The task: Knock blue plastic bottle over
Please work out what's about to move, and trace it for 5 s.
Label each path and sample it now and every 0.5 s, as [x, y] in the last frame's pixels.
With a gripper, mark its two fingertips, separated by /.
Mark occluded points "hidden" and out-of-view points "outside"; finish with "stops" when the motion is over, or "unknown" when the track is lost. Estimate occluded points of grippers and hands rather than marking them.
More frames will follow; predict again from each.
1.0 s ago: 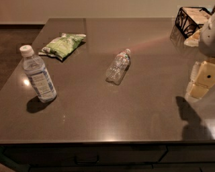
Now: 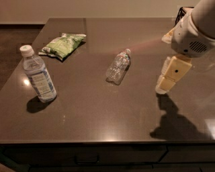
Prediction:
blue-labeled plastic bottle with white cap: [39, 76] [39, 76] [39, 76] [39, 76] [39, 76] [39, 76] [39, 76] [39, 76] [39, 76] [40, 71] [45, 62]
robot gripper: [160, 91]/[164, 39] [137, 90]/[146, 43] [116, 91]/[128, 47] [93, 94]/[108, 50] [68, 100]/[85, 55] [51, 98]/[70, 56] [40, 93]/[62, 55] [35, 88]/[58, 54] [31, 85]/[54, 53] [33, 78]/[42, 63] [39, 69]/[47, 55]

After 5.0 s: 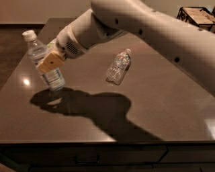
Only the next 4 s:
blue-labeled plastic bottle with white cap: [45, 62] [64, 58] [78, 60] [90, 66] [96, 73] [97, 79] [99, 84] [99, 87] [98, 90]
robot gripper: [39, 69]/[47, 55] [60, 66]/[64, 52] [75, 68]/[78, 55] [88, 73]/[89, 60] [95, 81]/[95, 68] [96, 88]/[96, 75] [97, 94]/[96, 81] [97, 99]/[96, 81] [98, 109]/[95, 76]

